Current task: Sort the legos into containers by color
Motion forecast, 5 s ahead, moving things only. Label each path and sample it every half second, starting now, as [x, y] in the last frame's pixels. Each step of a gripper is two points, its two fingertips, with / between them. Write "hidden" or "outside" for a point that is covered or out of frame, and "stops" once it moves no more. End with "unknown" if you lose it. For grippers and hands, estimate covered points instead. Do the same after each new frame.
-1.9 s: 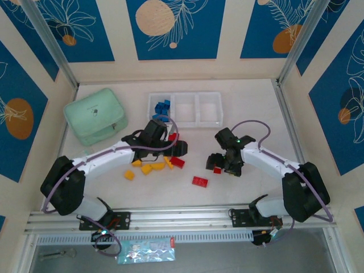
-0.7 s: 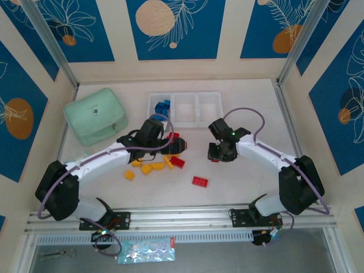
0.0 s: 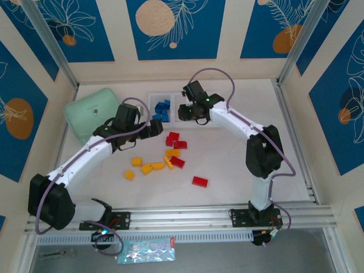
long red lego brick: [200, 181] [200, 181] [200, 181] [200, 181] [200, 181] [200, 181] [202, 179] [204, 176] [200, 158] [191, 128] [185, 114]
robot's left gripper: [141, 132]/[159, 127] [139, 131]/[157, 125] [142, 130]/[159, 124] [151, 146]/[168, 143] [151, 159]/[169, 155] [147, 159]/[165, 154] [147, 159]/[166, 155] [147, 158]/[166, 154] [148, 151]/[167, 148] [142, 140]/[160, 136] [141, 136]/[159, 131]
robot's right gripper: [183, 115]/[188, 115] [182, 103]/[189, 102] [184, 111]/[195, 109] [201, 149]/[215, 147] [208, 190]/[224, 186] [201, 188]/[217, 184] [201, 181]/[214, 177] [201, 177]/[207, 174] [199, 158]/[204, 157] [188, 125]/[193, 124] [182, 106]/[190, 105]

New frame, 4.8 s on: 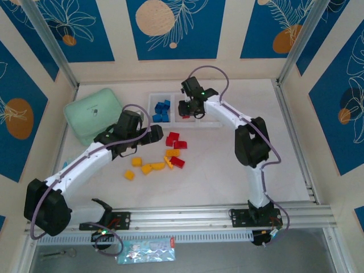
long red lego brick: [185, 114] hidden hidden [179, 117] stops
long red lego brick: [177, 162] [177, 162] [177, 162] [177, 162] [177, 162] hidden hidden hidden [191, 115] stops
robot's left gripper: [141, 137]/[159, 132] [143, 134]/[161, 129] [142, 142]/[159, 137] [139, 155]/[156, 149] [137, 154]/[154, 147] [136, 154]/[153, 147] [137, 150]/[154, 144] [142, 138]/[160, 132] [143, 135]/[161, 129] [140, 139]/[157, 134] [138, 148]/[155, 141]
robot's right gripper: [184, 112]/[189, 111] [181, 107]/[191, 105] [184, 133]/[196, 130] [184, 171]/[196, 165] [178, 170]/[189, 163] [177, 165]/[184, 160] [180, 155]/[184, 152] [182, 116]/[186, 115] [180, 109]/[190, 107] [180, 132]/[193, 128] [182, 153]/[194, 147]

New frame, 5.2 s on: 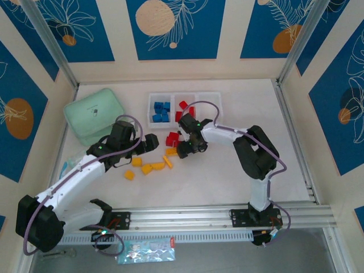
long red lego brick: [180, 145] hidden hidden hidden hidden hidden hidden [184, 104] stops
small red lego brick: [169, 141] [168, 140] [167, 139] [166, 139] [166, 139] [166, 139] [166, 139] [166, 139] [164, 138] [163, 137] [162, 136]
robot's left gripper: [138, 148]/[155, 141] [137, 148]/[154, 142] [136, 148]/[154, 142] [137, 146]/[154, 140] [142, 140]/[159, 134] [143, 136]/[161, 130] [140, 136]/[157, 131] [134, 146]/[152, 140] [132, 146]/[151, 140] stops
robot's right gripper: [183, 155]/[195, 149] [179, 150]/[190, 143] [178, 149]/[184, 145] [182, 150]/[187, 147] [184, 119]/[189, 118] [182, 111]/[191, 109] [180, 129]/[191, 126] [178, 150]/[189, 145] [174, 143]/[186, 137] [173, 139]/[184, 132] [171, 137]/[178, 132]

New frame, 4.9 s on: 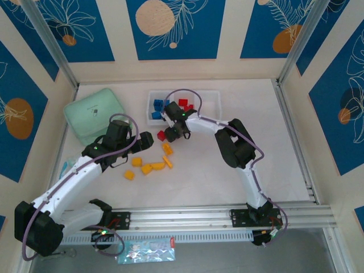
small red lego brick: [162, 136] [162, 136] [162, 136] [162, 136] [162, 136] [162, 136] [163, 137] [163, 137] [166, 125] hidden hidden
robot's left gripper: [131, 145]/[149, 139] [131, 145]/[149, 139] [139, 140]/[157, 133] [142, 134]/[159, 128] [139, 135]/[157, 129] [130, 146]/[148, 140] [127, 147]/[145, 140] [127, 147]/[145, 140] [134, 145]/[152, 138] [143, 139]/[160, 132] [139, 137]/[156, 131]
robot's right gripper: [171, 137]/[180, 131] [173, 137]/[178, 133] [183, 111]/[188, 109] [179, 110]/[189, 107] [177, 123]/[189, 119] [163, 141]/[176, 135] [156, 136]/[167, 131] [160, 135]/[164, 132] [175, 109]/[180, 107] [178, 102]/[187, 101] [175, 120]/[187, 117]

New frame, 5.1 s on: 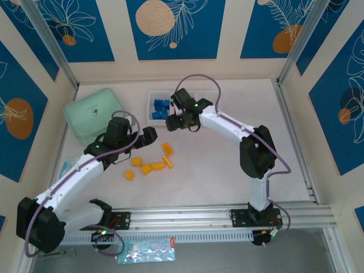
long yellow lego brick: [167, 149] [167, 149] [167, 149] [168, 148] [179, 133] [203, 111] [211, 107] stops
robot's left gripper: [137, 140]/[154, 133] [129, 149]/[146, 142] [127, 150]/[145, 142] [127, 151]/[145, 143] [132, 147]/[150, 140] [147, 142]/[164, 136] [153, 134]/[170, 129] [148, 137]/[165, 132] [132, 152]/[151, 146] [126, 157]/[145, 150] [125, 157]/[144, 150]
robot's right gripper: [172, 126]/[185, 122] [164, 144]/[178, 140] [161, 147]/[173, 143] [165, 147]/[170, 145] [174, 135]/[178, 134] [204, 106]/[209, 106] [205, 101]/[215, 101] [192, 115]/[205, 114] [176, 158]/[190, 154] [171, 168]/[181, 165] [170, 167]/[176, 164]

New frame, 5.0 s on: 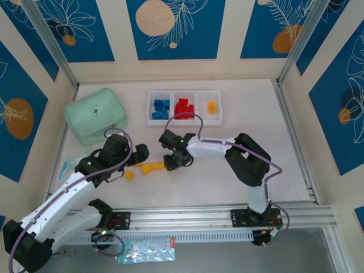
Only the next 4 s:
long yellow lego brick: hidden [173, 150] hidden [203, 108] hidden [205, 107] stops
robot's left gripper: [125, 157]/[144, 150] [129, 155]/[148, 149] [145, 147]/[163, 143] [153, 139]/[171, 134] [145, 140]/[164, 136] [130, 156]/[149, 151] [123, 159]/[143, 153] [119, 160]/[139, 153] [120, 160]/[140, 154]
robot's right gripper: [171, 167]/[176, 164] [175, 156]/[177, 155] [201, 117]/[203, 117] [201, 106]/[208, 106] [191, 120]/[201, 119] [174, 163]/[186, 157] [162, 174]/[174, 164] [157, 167]/[166, 159] [160, 162]/[163, 159]

